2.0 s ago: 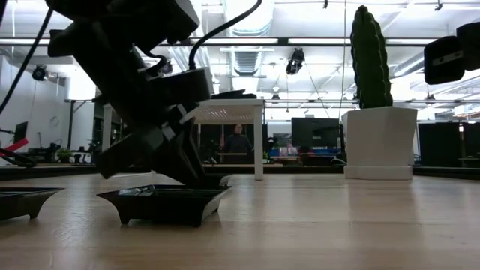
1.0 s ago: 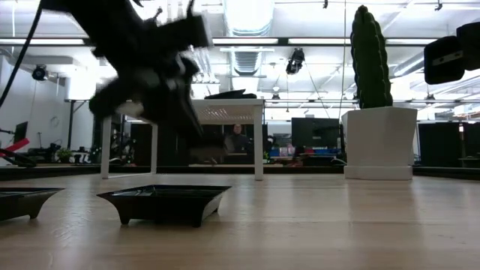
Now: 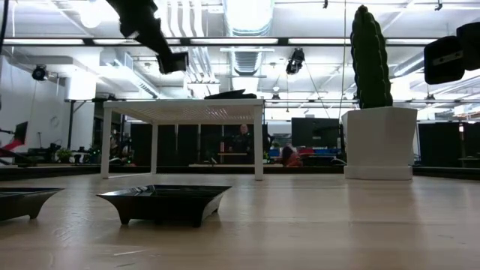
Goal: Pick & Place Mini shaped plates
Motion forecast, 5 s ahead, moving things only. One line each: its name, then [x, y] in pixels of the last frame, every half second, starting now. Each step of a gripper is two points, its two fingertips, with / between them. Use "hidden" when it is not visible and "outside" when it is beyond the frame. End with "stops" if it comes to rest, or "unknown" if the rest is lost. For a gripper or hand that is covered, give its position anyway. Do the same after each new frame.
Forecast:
black square mini plate: [173, 62] [170, 89] [173, 98] [174, 98] hidden hidden hidden hidden hidden hidden hidden
robot's left gripper: [172, 55]/[172, 55] [170, 82]/[170, 82] [173, 95]/[173, 95] [175, 96]/[175, 96] [175, 92]/[175, 94] [178, 75]/[180, 76] [184, 48]/[185, 46] [171, 30]/[170, 26] [145, 28]/[140, 19] [74, 51]/[59, 37] [11, 93]/outside

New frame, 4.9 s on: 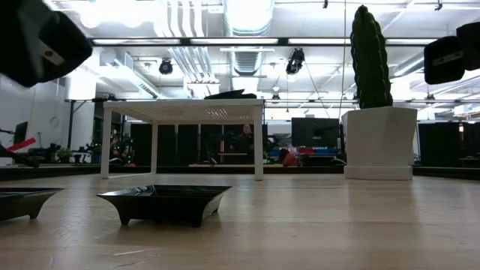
black square mini plate: [17, 202] [17, 202] [7, 157] [16, 172] [26, 186] [35, 201] [37, 201] [39, 201] [59, 144] [111, 78] [134, 74]
robot's left gripper: [24, 73]/outside outside outside outside outside outside outside outside [3, 143]/[3, 143] [92, 72]/[92, 72] [146, 52]/[146, 52]

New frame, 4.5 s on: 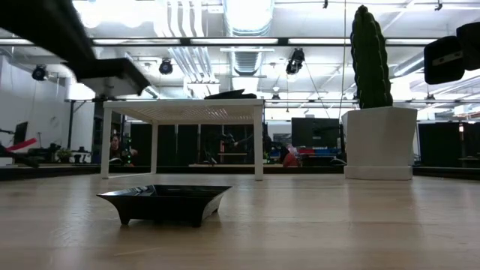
black square mini plate: [111, 78] [134, 74] [157, 70] [174, 70] [173, 81] [171, 93] [175, 93] [173, 98] stops
robot's left gripper: [92, 72]/[92, 72] [146, 52]/[146, 52] [167, 52]/[167, 52] [180, 66]/[180, 66] [180, 74]/[180, 74] [172, 86]/[172, 86] [176, 87]/[176, 87] [173, 94]/[173, 94] [174, 95]/[174, 95] [176, 91]/[177, 94] [184, 75]/[186, 77]

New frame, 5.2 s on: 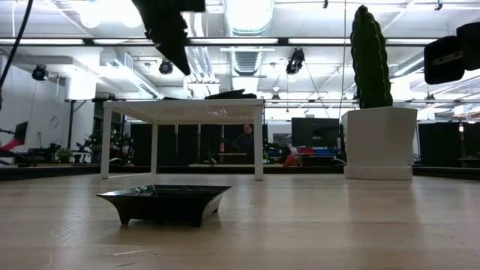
black square mini plate: [166, 204] [166, 204] [166, 204] [166, 204] [166, 204] [166, 204] [170, 203] [176, 201] [179, 149] [182, 66] [186, 56]
robot's left gripper: [187, 71]/[189, 74] [200, 61]/[199, 62] [217, 74]/[216, 74] [228, 65]/[225, 62] [183, 110]/[168, 112] [172, 171]/[157, 186] [164, 198]/[150, 216] [171, 205]/[160, 223] [180, 193]/[180, 194] [180, 51]/[180, 51] [188, 40]/[188, 40]

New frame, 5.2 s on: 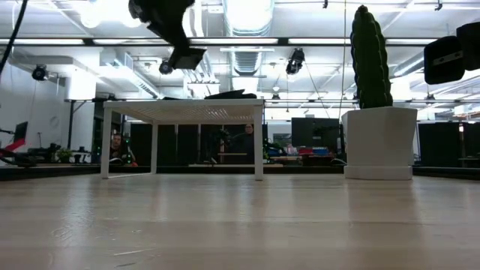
black square mini plate: [187, 59] [182, 73] [178, 88] [175, 95] [175, 96] stops
robot's left gripper: [189, 51]/[189, 51] [180, 72]/[180, 72] [175, 86]/[175, 86] [177, 90]/[177, 90] [176, 90]/[176, 90] [176, 89]/[178, 91] [178, 78]/[181, 81] [155, 67]/[153, 68] [32, 23]/[6, 13] outside outside

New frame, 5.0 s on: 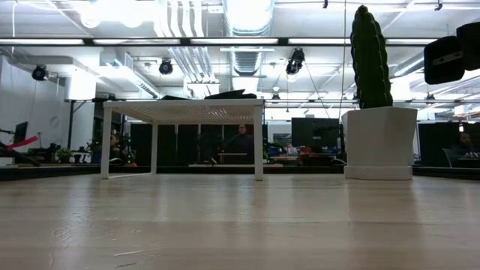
black square mini plate: hidden hidden hidden hidden [166, 59] [169, 68] [175, 83] [175, 89] [175, 91] stops
robot's left gripper: outside outside outside outside [150, 69]/[150, 69] [179, 66]/[179, 66] [183, 79]/[183, 79] [181, 86]/[181, 86] [182, 88]/[182, 88] [180, 91]/[180, 92] [182, 84]/[185, 88]

